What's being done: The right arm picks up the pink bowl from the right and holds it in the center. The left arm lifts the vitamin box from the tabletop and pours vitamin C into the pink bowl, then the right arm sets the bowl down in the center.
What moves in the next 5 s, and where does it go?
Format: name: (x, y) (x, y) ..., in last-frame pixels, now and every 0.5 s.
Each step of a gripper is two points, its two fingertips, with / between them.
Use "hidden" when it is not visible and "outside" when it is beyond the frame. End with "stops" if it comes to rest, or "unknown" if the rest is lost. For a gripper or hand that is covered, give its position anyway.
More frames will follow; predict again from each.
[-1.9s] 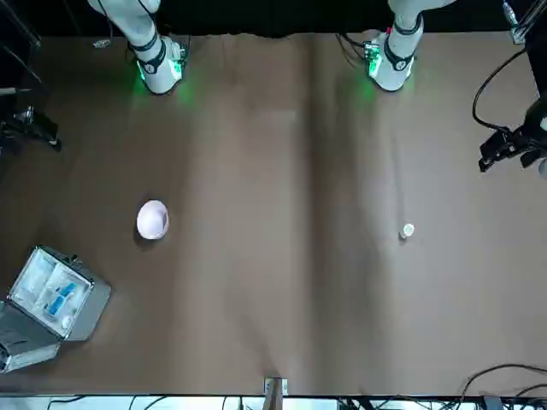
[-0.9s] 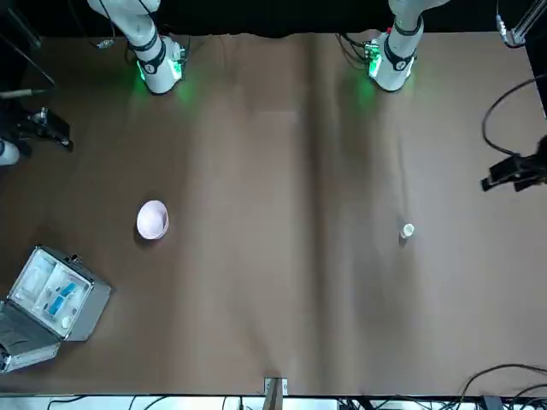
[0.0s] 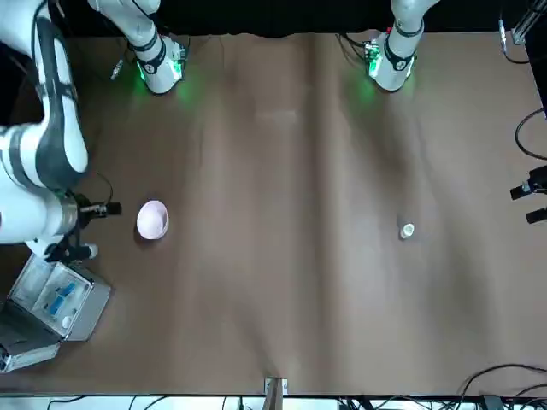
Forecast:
pink bowl: (153, 220) (153, 220) (153, 220) (153, 220) (153, 220) (153, 220) (156, 220) (160, 221) (172, 221) (203, 217) (231, 214)
left gripper: (121, 206)/(121, 212) (137, 226)/(135, 230) (140, 224)/(137, 228) (142, 220)/(139, 224) (143, 220)/(139, 224) (143, 220)/(140, 224) (146, 221)/(143, 224) (150, 222)/(148, 226) (162, 222)/(160, 225) (194, 217)/(191, 221) (224, 213)/(221, 216)
right gripper: (511, 195)/(527, 219) (497, 203)/(505, 238) (477, 203)/(482, 240) (456, 203)/(459, 240) (443, 204)/(445, 239) (428, 205)/(429, 238) (417, 210)/(418, 240) (408, 216)/(410, 244) (401, 221)/(404, 245) (400, 224)/(403, 240) (399, 228)/(400, 239)

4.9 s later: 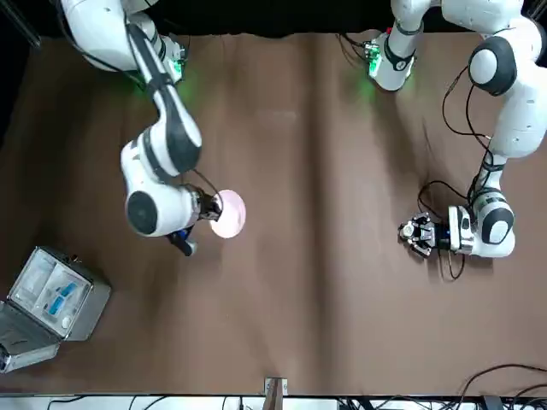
pink bowl: (227, 214) (258, 214) (268, 217) (277, 220) (283, 223) (283, 224) stops
small white vitamin bottle: (407, 231) (404, 239) (383, 245) (361, 250) (340, 254) (321, 253) (303, 251) (293, 245) (294, 243) stops
left gripper: (220, 213)/(216, 216) (252, 213)/(248, 216) (262, 215)/(258, 218) (271, 218)/(267, 221) (277, 221)/(274, 223) (277, 223)/(274, 225) stops
right gripper: (399, 227)/(401, 238) (398, 234)/(398, 246) (379, 239)/(377, 253) (357, 245)/(355, 260) (337, 248)/(334, 265) (319, 248)/(316, 265) (302, 246)/(298, 262) (291, 241)/(289, 256) (292, 240)/(290, 254) (293, 238)/(291, 251) (294, 237)/(292, 249)

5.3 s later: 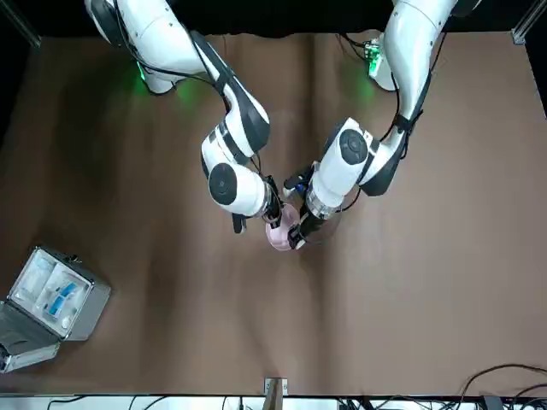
small white vitamin bottle: (297, 241) (297, 239) (293, 236) (294, 236) (294, 236) (294, 236) (295, 238) (297, 240) (303, 244) (302, 239) (309, 242)
right gripper: (295, 236)/(292, 248) (295, 233)/(291, 246) (298, 234)/(287, 242) (299, 235)/(287, 242) (300, 236)/(287, 243) (301, 236)/(287, 243) (302, 238)/(288, 244) (304, 240)/(291, 247) (308, 242)/(296, 252) (305, 237)/(298, 250) (310, 239)/(307, 256)

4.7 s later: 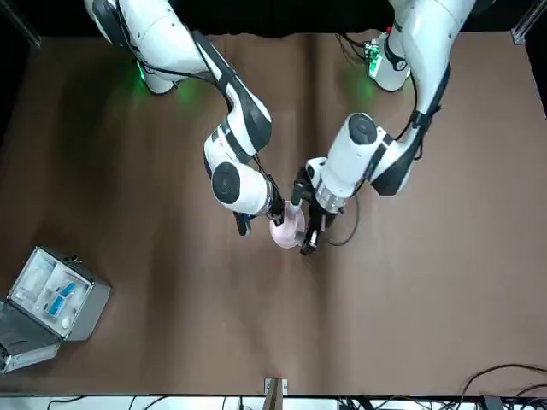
pink bowl: (287, 225) (289, 222) (287, 225) (280, 233) (277, 241) stops
small white vitamin bottle: (303, 239) (314, 245) (339, 250) (381, 262) (407, 265) (409, 257) (404, 251) stops
left gripper: (281, 224)/(278, 225) (283, 221)/(279, 224) (281, 224)/(278, 227) (274, 233)/(271, 236) (271, 240)/(268, 242) (274, 240)/(270, 243) (276, 240)/(272, 244) (276, 243)/(271, 249) (247, 251)/(243, 258) (181, 237)/(177, 244) (123, 216)/(120, 224)
right gripper: (306, 237)/(303, 254) (314, 240)/(313, 257) (338, 244)/(338, 262) (377, 255)/(378, 273) (400, 258)/(402, 275) (401, 252)/(403, 266) (397, 246)/(399, 259) (395, 244)/(396, 256) (397, 236)/(402, 264) (408, 239)/(414, 273) (407, 241)/(412, 277)

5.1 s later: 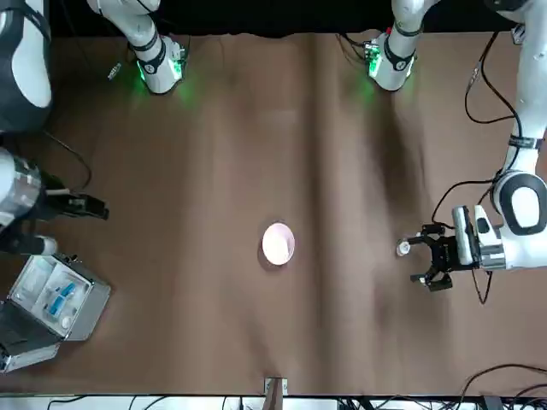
left gripper: (109, 211)/(106, 219) (82, 188)/(80, 195) (70, 171)/(67, 178) (64, 157)/(62, 164) (63, 156)/(60, 162) (62, 158)/(59, 164) (60, 160)/(57, 166) (63, 156)/(59, 162) (66, 146)/(63, 153) (72, 142)/(68, 149) (77, 141)/(74, 148)
right gripper: (405, 241)/(410, 278) (384, 238)/(385, 278) (383, 239)/(387, 281) (391, 242)/(404, 286) (395, 245)/(418, 285) (408, 255)/(440, 282) (425, 255)/(463, 261) (436, 239)/(476, 244) (447, 208)/(487, 211) (453, 191)/(493, 192) (457, 181)/(497, 180)

